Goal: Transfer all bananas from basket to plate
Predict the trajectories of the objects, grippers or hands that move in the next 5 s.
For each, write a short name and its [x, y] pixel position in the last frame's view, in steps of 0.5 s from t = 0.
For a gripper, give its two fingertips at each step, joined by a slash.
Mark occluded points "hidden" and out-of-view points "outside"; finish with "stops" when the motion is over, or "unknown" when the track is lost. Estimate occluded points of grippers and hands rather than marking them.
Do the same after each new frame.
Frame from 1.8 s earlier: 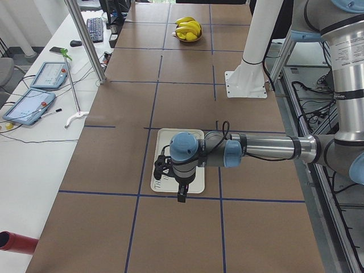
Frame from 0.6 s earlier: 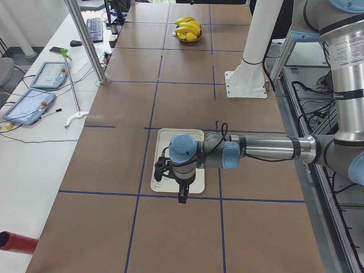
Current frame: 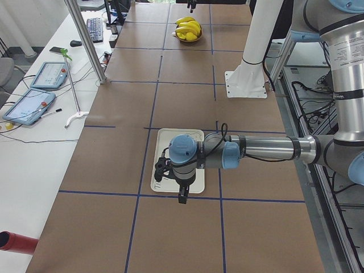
yellow banana: [185, 20] [185, 20] [185, 20] [185, 20] [185, 20] [186, 19] [186, 16] [186, 9] [182, 14] [178, 22] [176, 31]
robot's left gripper: [185, 199]/[188, 179] [185, 199]/[189, 178] [185, 199]/[189, 178] [185, 199]/[189, 178] [185, 199]/[189, 178] [185, 199]/[189, 178] [185, 198]/[189, 178] [184, 194]/[189, 174] [170, 183]/[177, 165] [156, 173]/[165, 156] [152, 162]/[161, 146]
robot's right gripper: [191, 14]/[188, 9] [190, 19]/[187, 14] [190, 21]/[187, 16] [191, 23]/[189, 18] [192, 23]/[190, 20] [191, 23]/[190, 21] [192, 20]/[190, 18] [191, 14]/[189, 12] [187, 8]/[186, 5] [183, 19]/[182, 17] [184, 37]/[183, 35]

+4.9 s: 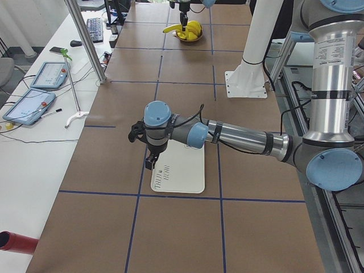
yellow banana: [175, 28] [178, 40] [182, 53] [181, 60] [181, 63] [181, 66] [181, 66] [181, 66] [181, 67] [180, 71] [177, 100]
robot's left gripper: [153, 167]/[162, 151] [153, 141]/[158, 125] [161, 101]/[162, 86] [169, 82]/[170, 68] [171, 74]/[171, 60] [175, 71]/[175, 57] [176, 71]/[176, 57] [176, 67]/[176, 62] [176, 68]/[176, 63] [175, 72]/[175, 67] [170, 98]/[169, 93]
robot's right gripper: [183, 32]/[182, 30] [186, 50]/[186, 48] [189, 59]/[189, 57] [188, 67]/[187, 66] [186, 71]/[186, 70] [188, 71]/[187, 71] [189, 72]/[188, 71] [189, 72]/[188, 71] [189, 69]/[189, 69] [191, 63]/[190, 63] [187, 58]/[187, 57]

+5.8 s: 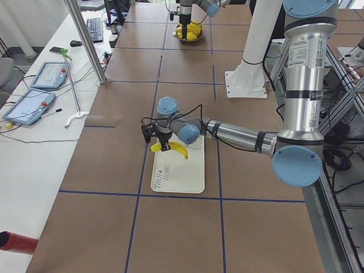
yellow banana: [171, 148] [172, 167] [173, 181] [173, 184] stops
robot's left gripper: [163, 152]/[161, 147] [165, 172]/[164, 167] [166, 185]/[164, 178] [164, 174]/[160, 157] [163, 165]/[160, 148] stops
robot's right gripper: [183, 44]/[182, 40] [184, 32]/[182, 27] [184, 24]/[181, 19] [188, 21]/[185, 16] [191, 22]/[188, 17] [190, 29]/[188, 23] [190, 31]/[188, 26] [189, 33]/[187, 28] [189, 33]/[187, 30] [189, 33]/[187, 30] [188, 29]/[186, 25]

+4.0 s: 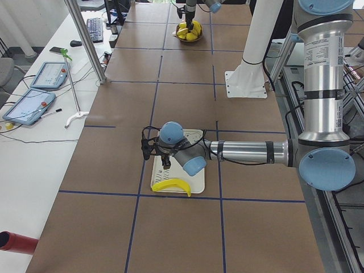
yellow banana: [187, 31] [187, 28] [188, 25] [187, 27] [186, 33] [185, 39] [184, 47] [183, 56] [182, 61] [183, 63] [183, 64]
robot's left gripper: [164, 165]/[161, 147] [164, 164]/[161, 147] [164, 164]/[161, 147] [164, 162]/[161, 145] [163, 143]/[160, 126] [158, 113]/[156, 97] [161, 93]/[158, 77] [164, 77]/[160, 62] [170, 70]/[166, 57] [173, 68]/[169, 56] [175, 68]/[171, 57]
robot's right gripper: [189, 33]/[187, 30] [188, 33]/[187, 29] [188, 28]/[187, 25] [186, 23]/[185, 19] [184, 27]/[183, 24] [185, 39]/[184, 36] [186, 50]/[185, 48] [185, 58]/[184, 57] [184, 64]/[183, 62] stops

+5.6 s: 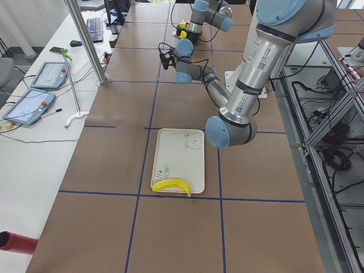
yellow banana: [183, 64] [183, 68] [184, 79] [185, 107] [179, 133] [172, 157] [170, 170] [172, 173] stops
robot's left gripper: [174, 68]/[172, 63] [174, 70]/[172, 65] [171, 87]/[169, 82] [174, 114]/[172, 110] [165, 140]/[163, 135] [158, 161]/[156, 156] [156, 177]/[155, 169] [156, 168]/[154, 151] [155, 148]/[155, 132] stops
robot's right gripper: [185, 65]/[184, 62] [186, 62]/[185, 58] [185, 55]/[184, 51] [183, 46]/[182, 41] [185, 39]/[182, 34] [185, 39]/[182, 33] [185, 39]/[183, 33] [188, 37]/[185, 31] [194, 31]/[191, 25] [196, 26]/[195, 19] [194, 24]/[195, 18]

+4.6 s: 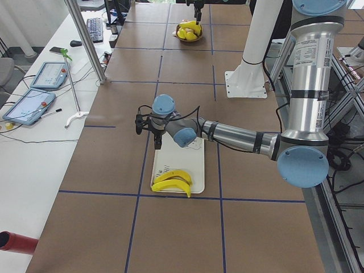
yellow banana: [190, 26] [190, 26] [190, 26] [190, 26] [190, 26] [190, 26] [189, 24] [188, 24] [187, 32] [186, 39] [185, 44]
robot's left gripper: [156, 147]/[156, 131] [157, 147]/[156, 131] [157, 147]/[157, 130] [157, 146]/[157, 130] [157, 147]/[157, 130] [157, 147]/[157, 131] [157, 147]/[157, 131] [157, 147]/[157, 131] [160, 142]/[161, 127] [160, 128]/[163, 112] [162, 108]/[163, 93]
robot's right gripper: [196, 25]/[195, 18] [194, 25]/[195, 19] [193, 28]/[195, 23] [194, 31]/[195, 25] [195, 32]/[196, 27] [195, 33]/[196, 29] [194, 32]/[195, 29] [194, 27]/[194, 24] [191, 30]/[191, 28] [188, 40]/[188, 38] [191, 53]/[191, 52]

